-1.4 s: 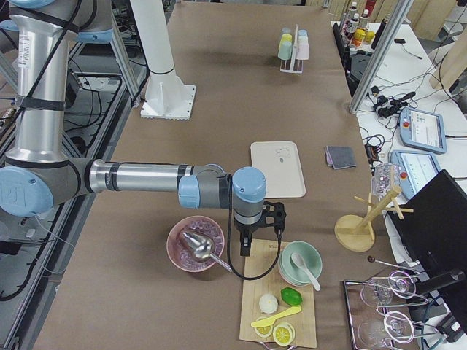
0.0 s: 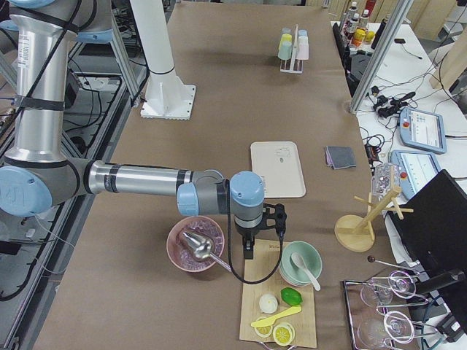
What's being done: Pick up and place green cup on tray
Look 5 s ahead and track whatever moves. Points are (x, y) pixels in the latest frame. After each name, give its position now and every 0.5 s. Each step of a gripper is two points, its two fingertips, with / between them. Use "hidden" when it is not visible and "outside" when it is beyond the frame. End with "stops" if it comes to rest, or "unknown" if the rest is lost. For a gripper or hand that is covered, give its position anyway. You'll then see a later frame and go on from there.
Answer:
robot's left gripper: outside outside outside outside outside (267, 4)/(265, 11) (263, 8)/(258, 15) (264, 20)/(252, 27) (270, 26)/(255, 34) (270, 33)/(257, 39) (276, 38)/(265, 41)
robot's right gripper: (250, 228)/(250, 254) (253, 228)/(254, 254) (260, 221)/(261, 247) (273, 200)/(274, 223) (282, 191)/(284, 213) (291, 186)/(294, 206) (290, 185)/(292, 204) (287, 186)/(288, 203) (285, 190)/(286, 201) stops

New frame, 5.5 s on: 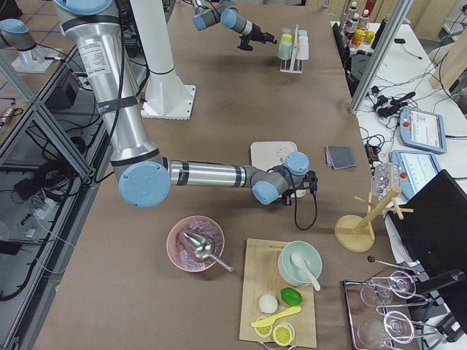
cream rectangular tray: (277, 169) (277, 169) (277, 168) (278, 167) (280, 159) (283, 142) (282, 117) (273, 104) (267, 99) (263, 98) (261, 99)
robot's left gripper: (277, 42)/(267, 42) (274, 46)/(267, 42) (275, 50)/(268, 44) (277, 52)/(270, 45) (279, 53)/(273, 45) (281, 54)/(275, 46) (285, 53)/(279, 45) (289, 52)/(282, 44) (292, 51)/(285, 44) (294, 49)/(289, 43) (296, 46)/(291, 40)
robot's right gripper: (283, 194)/(284, 200) (283, 193)/(284, 200) (283, 195)/(283, 199) (283, 196)/(283, 197) (287, 189)/(287, 189) (287, 166)/(287, 166) (283, 140)/(283, 140) (273, 122)/(273, 122) (268, 114)/(267, 115) (265, 114)/(265, 115) (264, 117)/(264, 117)

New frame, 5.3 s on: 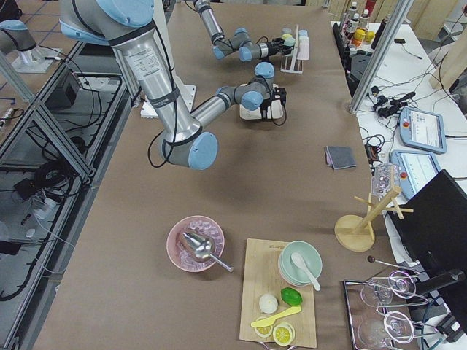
light green cup: (288, 46) (287, 47) (286, 47) (286, 46) (285, 45) (285, 44) (285, 43) (286, 40) (287, 36) (288, 28) (288, 23)
robot's left gripper: (296, 46)/(291, 40) (295, 47)/(290, 41) (294, 48)/(289, 42) (293, 47)/(288, 42) (293, 47)/(289, 40) (293, 45)/(289, 39) (292, 44)/(289, 38) (293, 43)/(290, 37) (294, 37)/(291, 31) (295, 30)/(293, 24) (296, 20)/(293, 15)
robot's right gripper: (264, 119)/(264, 120) (263, 121)/(263, 122) (262, 123)/(262, 123) (261, 119)/(262, 127) (267, 117)/(267, 131) (286, 128)/(286, 143) (293, 150)/(295, 167) (289, 169)/(291, 189) (268, 202)/(269, 225) (242, 221)/(240, 246) (235, 228)/(232, 254)

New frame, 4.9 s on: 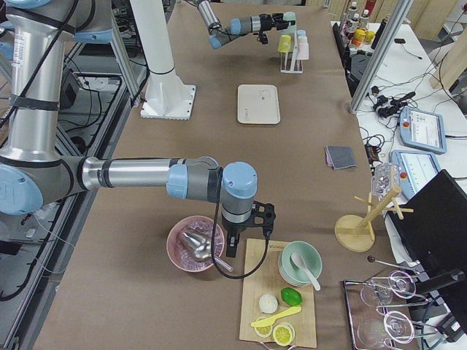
light green cup: (289, 21) (284, 33) (279, 44) (274, 56) (272, 64) (269, 72) (267, 79) (268, 84) (266, 88) (264, 92) (263, 92)
robot's left gripper: (296, 21)/(293, 16) (295, 19)/(293, 18) (293, 35)/(289, 43) (285, 56)/(276, 66) (274, 73)/(264, 78) (271, 81)/(261, 83) (273, 86)/(263, 88) (272, 91)/(263, 93) (272, 95)/(263, 98) (268, 99)/(259, 101) (266, 100)/(257, 103)

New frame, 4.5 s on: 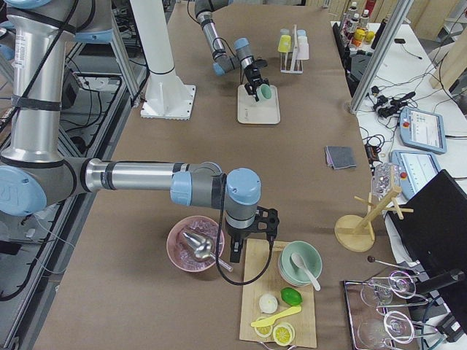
robot's left gripper: (268, 99)/(259, 101) (266, 100)/(257, 103) (268, 99)/(258, 102) (268, 97)/(258, 101) (268, 97)/(257, 101) (269, 96)/(257, 100) (269, 95)/(256, 100) (270, 88)/(255, 93) (275, 75)/(259, 81) (302, 41)/(289, 52) (319, 3)/(313, 14)

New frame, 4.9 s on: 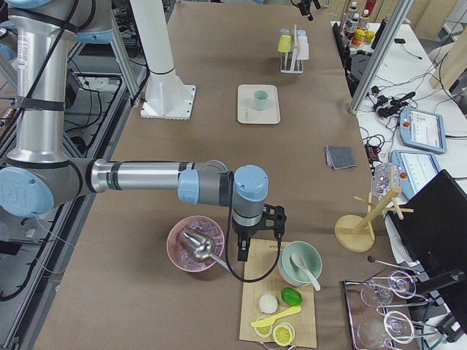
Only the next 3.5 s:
robot's left gripper: (319, 8)/(312, 19) outside outside outside outside stops

